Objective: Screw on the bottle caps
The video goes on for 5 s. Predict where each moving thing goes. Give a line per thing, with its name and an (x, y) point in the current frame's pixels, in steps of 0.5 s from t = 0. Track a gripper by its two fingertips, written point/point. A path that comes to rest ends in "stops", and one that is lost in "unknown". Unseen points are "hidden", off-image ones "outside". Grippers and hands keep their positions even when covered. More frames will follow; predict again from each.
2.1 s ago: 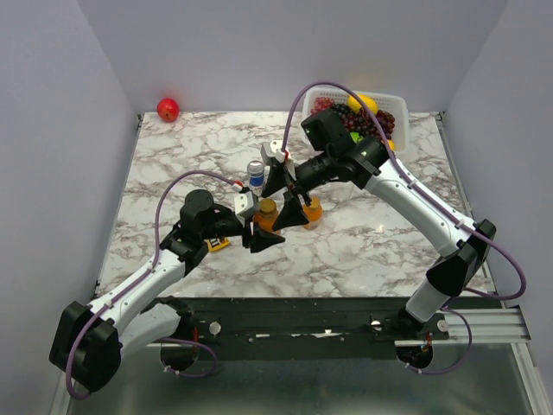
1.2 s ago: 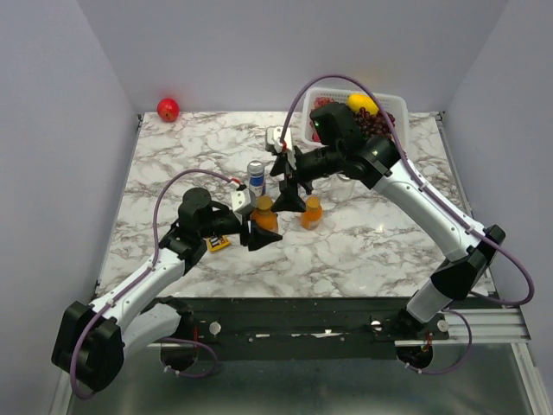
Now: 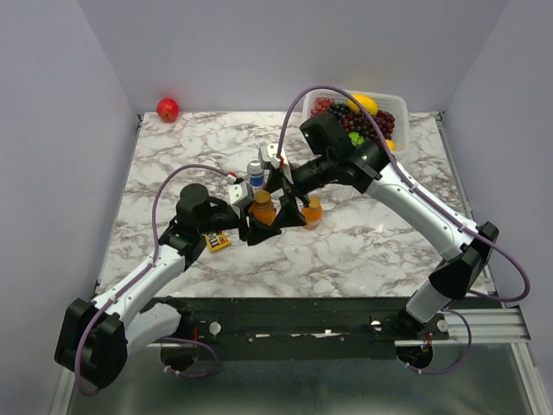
robot's left gripper: (276, 210)/(282, 229) (275, 209)/(280, 228) (279, 214)/(283, 233) (279, 215)/(283, 234) (275, 209)/(280, 227) (273, 210)/(278, 229) (282, 211)/(284, 232) (283, 212)/(285, 233) (283, 212)/(286, 231) (275, 197)/(287, 211) (277, 211)/(281, 231)
robot's right gripper: (270, 228)/(263, 196) (280, 215)/(279, 183) (262, 224)/(252, 193) (262, 226)/(253, 195) (266, 227)/(261, 197) (287, 219)/(286, 188) (277, 211)/(266, 187) (269, 207)/(260, 190) (263, 200)/(260, 190) (257, 187)/(267, 174) (280, 195)/(275, 176)

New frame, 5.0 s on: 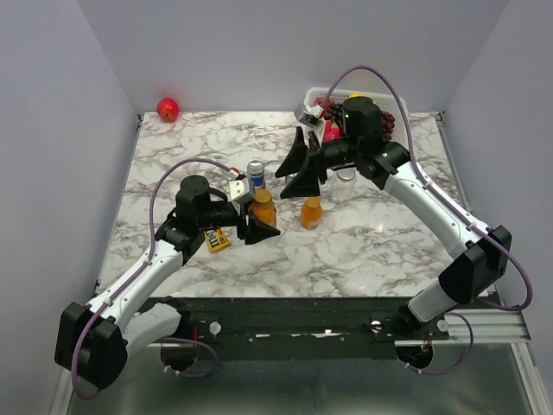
orange juice bottle: (264, 208) (268, 208) (268, 202) (251, 192) (259, 203) (265, 212) (264, 207) (262, 200) (260, 198) (264, 199) (297, 205)
robot's left gripper: (277, 211)/(281, 231) (284, 212)/(285, 233) (283, 202)/(289, 221) (263, 193)/(274, 209) (275, 211)/(279, 232) (280, 212)/(282, 233) (277, 203)/(283, 223) (271, 197)/(281, 216) (270, 198)/(280, 217) (262, 195)/(277, 222) (231, 198)/(252, 220)
robot's right gripper: (280, 195)/(275, 176) (271, 206)/(262, 187) (264, 191)/(263, 181) (272, 185)/(274, 167) (270, 206)/(261, 187) (263, 204)/(257, 191) (259, 196)/(257, 185) (256, 192)/(255, 181) (254, 198)/(253, 182) (257, 190)/(256, 178) (320, 192)/(325, 180)

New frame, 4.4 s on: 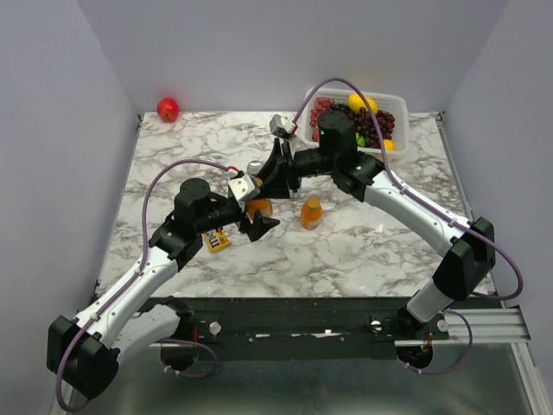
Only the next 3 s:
orange juice bottle: (260, 198) (293, 204) (326, 210) (340, 217) (342, 226) stops
robot's left gripper: (266, 194)/(280, 220) (230, 198)/(251, 220) (231, 193)/(252, 214) (232, 185)/(252, 206) (235, 181)/(255, 203) (238, 182)/(257, 203) (234, 178)/(256, 197)
robot's right gripper: (254, 193)/(253, 181) (315, 184)/(319, 173) (339, 210)/(344, 201) (338, 210)/(342, 199) (339, 223)/(343, 213) (339, 228)/(346, 209) (353, 189)/(371, 165)

